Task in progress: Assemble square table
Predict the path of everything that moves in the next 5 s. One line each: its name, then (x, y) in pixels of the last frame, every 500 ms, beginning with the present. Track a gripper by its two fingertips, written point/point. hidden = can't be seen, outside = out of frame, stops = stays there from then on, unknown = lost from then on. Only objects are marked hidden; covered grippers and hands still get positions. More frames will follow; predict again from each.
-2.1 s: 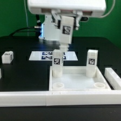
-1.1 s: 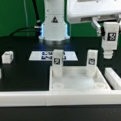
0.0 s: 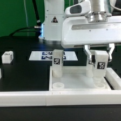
white table leg: (100, 66) (101, 69) (102, 72) (102, 72) (102, 72) (102, 72) (102, 72) (102, 72) (101, 72) (101, 72) (108, 71)
white square tabletop with legs: (78, 78) (77, 78) (77, 78) (77, 78) (77, 78) (77, 78) (77, 78) (77, 78) (77, 78) (79, 78) (87, 77)
gripper: (95, 62)/(106, 61) (97, 64)/(108, 64) (97, 68)/(107, 67) (90, 69)/(113, 68) (90, 69)/(113, 68) (89, 66)/(114, 64) (91, 70)/(116, 67) (92, 69)/(116, 67) (88, 71)/(112, 69) (95, 70)/(106, 70) (104, 68)/(113, 71)

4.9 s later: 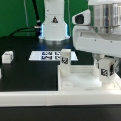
white table leg: (107, 71) (113, 72) (115, 72) (115, 72) (115, 72) (113, 72) (111, 73) stops
gripper: (102, 69)/(112, 71) (115, 69)/(120, 72) (114, 68)/outside (107, 65)/outside (104, 68)/outside (110, 68)/(120, 70) (109, 68)/(118, 71) (111, 69)/(115, 73) (108, 66)/outside (105, 67)/outside (101, 70)/outside

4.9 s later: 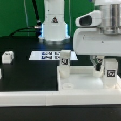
gripper: (101, 70)/outside (107, 71)/(119, 72) (108, 70)/(116, 73) (113, 71)/(116, 74) (106, 69)/outside (103, 70)/outside (106, 70)/outside (108, 70)/(117, 73) (112, 70)/(116, 73) (104, 69)/outside (98, 71)/outside

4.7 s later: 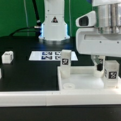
gripper: (102, 70)/outside (98, 72)/outside (104, 72)/(116, 72) (105, 71)/(114, 73) (108, 70)/(111, 73) (106, 68)/(118, 74) (101, 70)/outside (101, 71)/outside (108, 71)/(118, 73) (112, 71)/(115, 74) (110, 70)/(118, 76)

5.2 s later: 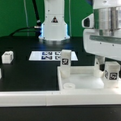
gripper: (105, 70)/outside (102, 72)/outside (102, 72)/outside (108, 72)/(119, 73) (109, 71)/(116, 75) (113, 71)/(115, 75) (111, 72)/(112, 76) (108, 70)/(117, 78) (106, 54)/(117, 58) (106, 55)/(117, 59) (87, 45)/(102, 46)

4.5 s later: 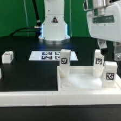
gripper: (106, 55)/(117, 59) (87, 45)/(102, 46) (78, 44)/(99, 43) (50, 40)/(73, 38) (40, 40)/(63, 38) (32, 36)/(53, 33) (29, 36)/(48, 33) (12, 42)/(31, 40) (10, 45)/(28, 43) (1, 54)/(18, 51) (1, 53)/(18, 51)

